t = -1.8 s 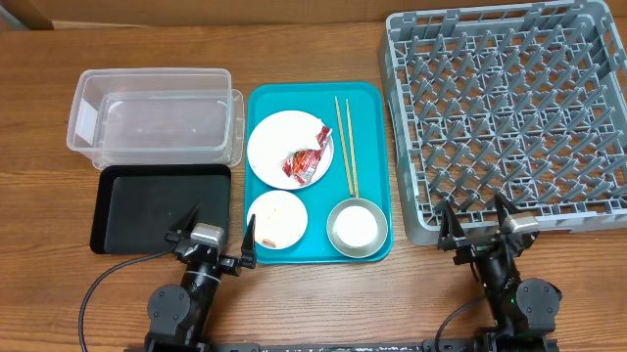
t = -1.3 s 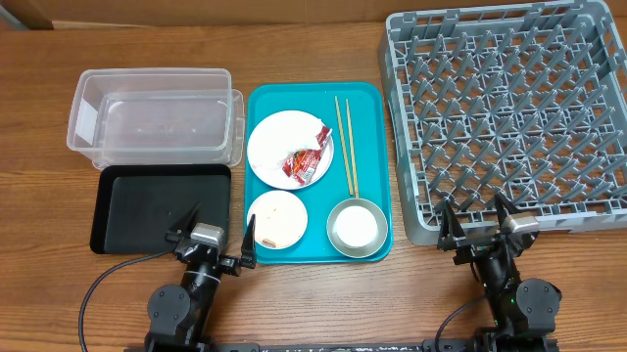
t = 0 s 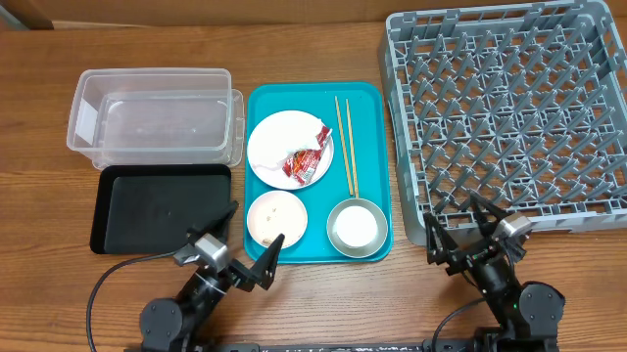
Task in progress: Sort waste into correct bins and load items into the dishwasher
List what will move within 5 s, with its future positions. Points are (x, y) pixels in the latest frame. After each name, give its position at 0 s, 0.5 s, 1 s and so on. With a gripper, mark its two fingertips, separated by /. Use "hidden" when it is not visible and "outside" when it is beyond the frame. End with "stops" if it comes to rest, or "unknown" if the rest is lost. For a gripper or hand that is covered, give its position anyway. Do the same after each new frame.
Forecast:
white cup: (356, 227) (356, 227) (356, 227) (357, 222) (360, 209) (363, 197) (365, 189) (430, 183) (467, 188) (444, 201) (439, 203)
robot's left gripper: (238, 203)/(281, 234) (264, 195)/(299, 221) (324, 209)/(358, 215) (324, 216)/(351, 223) (337, 197)/(338, 197) (347, 179)/(347, 179) (348, 186)/(348, 186) (318, 189)/(347, 186) (307, 187)/(341, 186) (292, 200)/(327, 197) (318, 217)/(349, 228)
robot's right gripper: (426, 214)/(468, 193) (436, 205)/(476, 195) (427, 184)/(464, 188) (430, 189)/(469, 201) (425, 191)/(461, 200) (379, 210)/(392, 185) (369, 215)/(375, 194) (438, 181)/(456, 188) (458, 193)/(485, 207) (443, 172)/(484, 188) (422, 158)/(464, 168)

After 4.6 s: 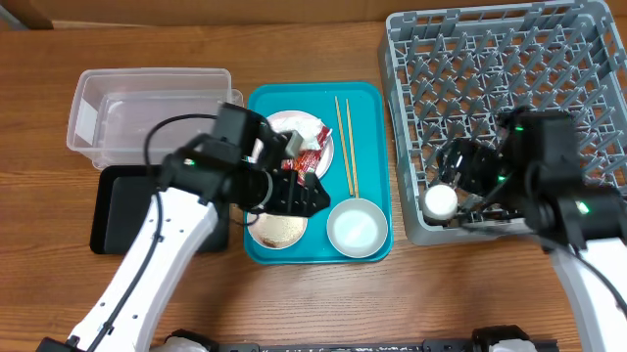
small pink bowl: (277, 219) (277, 219) (276, 219) (264, 217) (215, 198) (209, 190) (204, 183) (220, 186) (250, 195) (276, 206) (283, 227)
white rice: (279, 225) hidden hidden (264, 224) (206, 206) (200, 208) (195, 210) stops
robot's left gripper: (293, 202)/(329, 202) (316, 221)/(344, 230) (295, 218)/(318, 221) (294, 215)/(294, 215) (228, 184)/(228, 184) (200, 178)/(200, 178) (195, 172)/(195, 172) (193, 172)/(193, 172) (203, 175)/(203, 174) (284, 204)/(284, 204) (290, 221)/(314, 223)
robot's right gripper: (437, 155)/(482, 170) (421, 161)/(463, 170) stops

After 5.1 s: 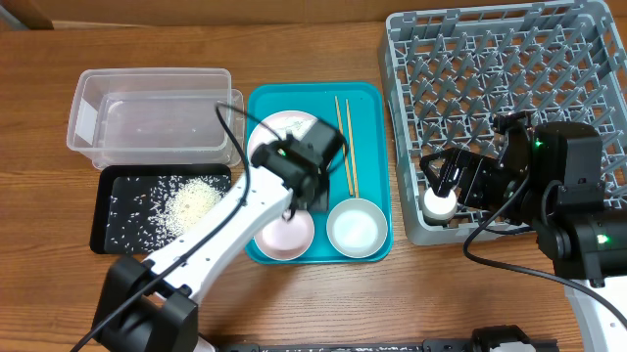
crumpled white napkin: (288, 143) (288, 143) (288, 143) (192, 112) (185, 120) (177, 128) (174, 131) hidden hidden hidden (174, 131)
red wrapper: hidden (306, 160) (304, 162) (304, 162) (287, 156) (269, 149) (196, 132) hidden (151, 122) stops
robot's left gripper: (284, 204)/(315, 205) (263, 142)/(296, 142) (271, 148)/(271, 148) (170, 116)/(183, 111) (286, 138)/(312, 143) (301, 173)/(301, 173) (169, 116)/(180, 111) (189, 126)/(222, 119) (225, 142)/(258, 143) (223, 174)/(279, 178) (207, 189)/(274, 194)

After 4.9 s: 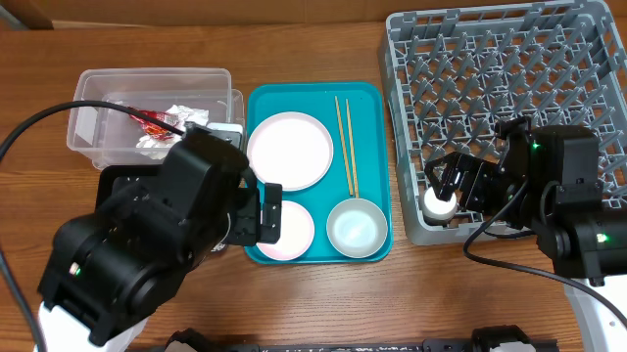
grey bowl: (357, 228) (357, 228) (357, 228) (357, 228) (357, 228) (357, 228) (357, 228) (363, 213) (420, 159) (505, 114) (508, 125)
robot's left gripper: (209, 192)/(276, 197) (206, 131)/(269, 145) (189, 201)/(245, 217) (209, 203)/(259, 219) stops
robot's right gripper: (426, 169)/(471, 180) (426, 169)/(471, 180) (427, 169)/(471, 180) (427, 169)/(472, 180) (426, 168)/(471, 180) (401, 180)/(442, 188) (370, 227)/(397, 226) (387, 232)/(387, 232) (477, 156)/(477, 156) (545, 135)/(545, 136) (526, 143)/(526, 143)

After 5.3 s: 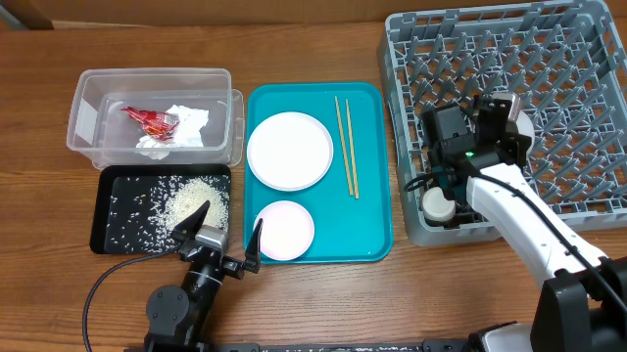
small pink bowl: (284, 231) (284, 231) (284, 231) (284, 231) (284, 231) (284, 231) (284, 231) (302, 207) hidden hidden (540, 106)
grey bowl: (509, 132) (510, 134) (505, 132) (516, 133) (508, 139) (487, 148) (483, 154) (483, 154) hidden hidden (486, 165)
robot's right gripper: (529, 144)/(529, 144) (524, 149)/(525, 149) (501, 151)/(503, 151) (550, 148)/(550, 148) (543, 157)/(543, 157) (442, 152)/(474, 151) (313, 212)/(336, 207) (325, 230)/(325, 230) (368, 185)/(368, 185) (459, 150)/(459, 150) (536, 137)/(537, 137)

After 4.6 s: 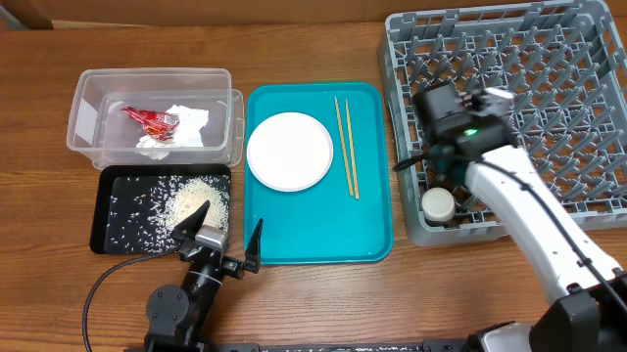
small pink bowl: hidden (540, 106) (595, 115) (567, 129) (551, 141) (543, 152) (538, 159) stops
large pale pink plate: (290, 152) (290, 152) (290, 152) (290, 152) (290, 152) (290, 152) (309, 138) (357, 106) (405, 73) (441, 72) (474, 80)
robot's right gripper: (486, 145)/(486, 145) (553, 136)/(553, 136) (600, 146)/(600, 146) (577, 147)/(583, 150) (517, 140)/(536, 147) (413, 168)/(423, 170) (322, 160)/(342, 161) (329, 177)/(329, 177) (435, 100)/(435, 100) (570, 69)/(570, 69) (526, 75)/(544, 77)

